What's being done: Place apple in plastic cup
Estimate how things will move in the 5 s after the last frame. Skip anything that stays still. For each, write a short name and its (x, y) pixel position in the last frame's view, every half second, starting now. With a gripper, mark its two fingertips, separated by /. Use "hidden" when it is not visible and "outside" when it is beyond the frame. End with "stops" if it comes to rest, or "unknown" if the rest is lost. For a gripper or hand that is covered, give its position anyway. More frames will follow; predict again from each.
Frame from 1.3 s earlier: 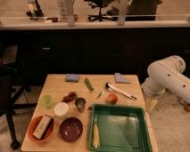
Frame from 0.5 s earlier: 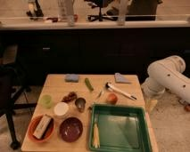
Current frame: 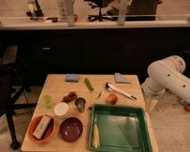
robot's right gripper: (147, 110)/(141, 89) (147, 110)/(141, 89) (147, 110)/(141, 89) (147, 110)/(134, 90) (148, 108)/(127, 95) (146, 107)/(124, 95) (136, 101)/(114, 95) (132, 97)/(111, 92) (131, 96)/(110, 93) (131, 96)/(110, 93) (126, 96)/(106, 94)

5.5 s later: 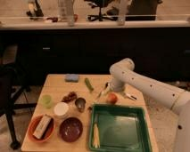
red apple: (112, 99) (112, 99) (112, 99) (112, 99) (112, 99) (112, 99) (112, 99) (111, 97) (107, 93) (100, 89) (96, 89)
robot's right gripper: (123, 98)/(104, 96) (121, 99)/(103, 97) (120, 99)/(102, 97) (120, 100)/(103, 98) (118, 101)/(105, 99) (118, 101)/(105, 99) (118, 101)/(105, 99) (118, 100)/(104, 98) (114, 93)/(99, 93) (107, 90)/(91, 91) (99, 91)/(83, 92)

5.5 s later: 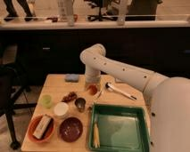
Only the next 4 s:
red apple: (92, 90) (82, 90) (72, 91) (60, 92) (47, 95) (40, 96) (39, 96) (42, 95) (44, 95)
robot's right gripper: (99, 91)/(83, 92) (99, 91)/(83, 92) (86, 91)/(70, 93) (67, 93)/(50, 96) (55, 96)/(37, 99) (46, 98)/(28, 101) (47, 97)/(29, 100) (49, 96)/(32, 99) (51, 96)/(33, 99)

